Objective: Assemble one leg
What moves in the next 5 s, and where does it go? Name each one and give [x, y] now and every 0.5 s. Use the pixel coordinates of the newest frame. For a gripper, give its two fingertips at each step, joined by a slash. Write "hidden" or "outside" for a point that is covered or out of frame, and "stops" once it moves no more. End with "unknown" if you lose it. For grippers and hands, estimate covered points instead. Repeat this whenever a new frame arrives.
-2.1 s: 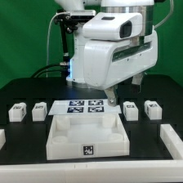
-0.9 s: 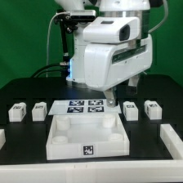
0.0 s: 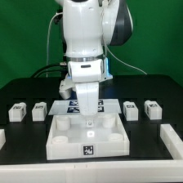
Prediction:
white square tabletop: [88, 137] [88, 137] [85, 136] [93, 138] [113, 144] [126, 146] [127, 147] stops
gripper: [89, 124]/[88, 114] [89, 122]/[88, 117] [88, 120]/[88, 119] [88, 120]/[88, 119] [111, 127]/[111, 126] [128, 129]/[127, 128] [127, 130]/[127, 129] [128, 133]/[126, 125] [128, 135]/[125, 124] [132, 104]/[136, 97] [149, 95]/[163, 89]

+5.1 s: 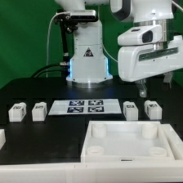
white table leg with markers: [153, 110] [153, 110] [153, 110] [153, 110] [154, 110] [155, 110] [156, 110] [154, 106] [150, 91] [150, 85] [149, 80]
gripper: [147, 95]/[165, 89] [147, 98]/[172, 94] [146, 98]/[171, 96] [146, 103]/[171, 102] [145, 104]/[170, 105] [144, 107]/[168, 107] [151, 107]/[161, 107] [150, 107]/[160, 107] [143, 88]/[155, 86] [144, 76]/[157, 74] [137, 63]/[152, 62]

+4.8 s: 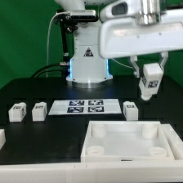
white table leg with markers: [151, 81] [145, 78] [149, 89] [162, 113] [164, 128] [164, 132] [164, 132] [166, 133] stops
gripper: [141, 73]/[155, 71] [134, 69]/[148, 68] [140, 81]/[155, 80] [152, 105]/[167, 104] [154, 120]/[169, 118] [153, 124]/[168, 122] [153, 125]/[168, 123] [143, 127]/[176, 123] [144, 123]/[177, 119] [149, 122]/outside [148, 122]/outside

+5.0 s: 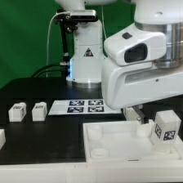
white square tabletop: [128, 148] [128, 148] [130, 148] [131, 148] [132, 149] stops
gripper: [148, 122]/outside [152, 122]/[177, 116] [157, 120]/[174, 120] [154, 116]/[169, 120] [160, 116]/[169, 122] [163, 116]/[170, 122] [156, 115]/outside [149, 122]/outside [158, 122]/[181, 123] [161, 120]/[175, 125] [169, 120]/[173, 127]

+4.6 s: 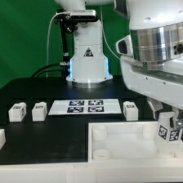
white table leg with markers: [168, 134] [167, 134] [166, 135] [165, 135] [166, 134] [165, 135] [166, 135] [166, 136] [166, 136] [166, 136] [164, 136]
gripper: [163, 120]/[174, 126] [168, 119]/[174, 128] [163, 119]/outside [152, 125]/outside [149, 129]/outside [157, 127]/[173, 129] [162, 128]/[166, 133] [155, 126]/[177, 134] [151, 128]/outside [160, 129]/outside [159, 128]/[172, 132]

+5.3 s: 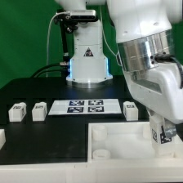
white table leg with markers: [162, 136] [165, 137] [165, 137] [164, 137] [163, 136] [163, 137] [166, 137] [166, 138] [165, 137] [162, 137] [165, 138]
gripper: [160, 129]/[168, 134] [153, 127]/[177, 134] [145, 130]/[181, 129] [147, 132]/[178, 128] [155, 129]/[172, 130] [158, 127]/[165, 133] [160, 126]/[169, 134] [150, 127]/outside [143, 136]/[179, 131] [153, 133]/[170, 133] [160, 132]/[169, 138]

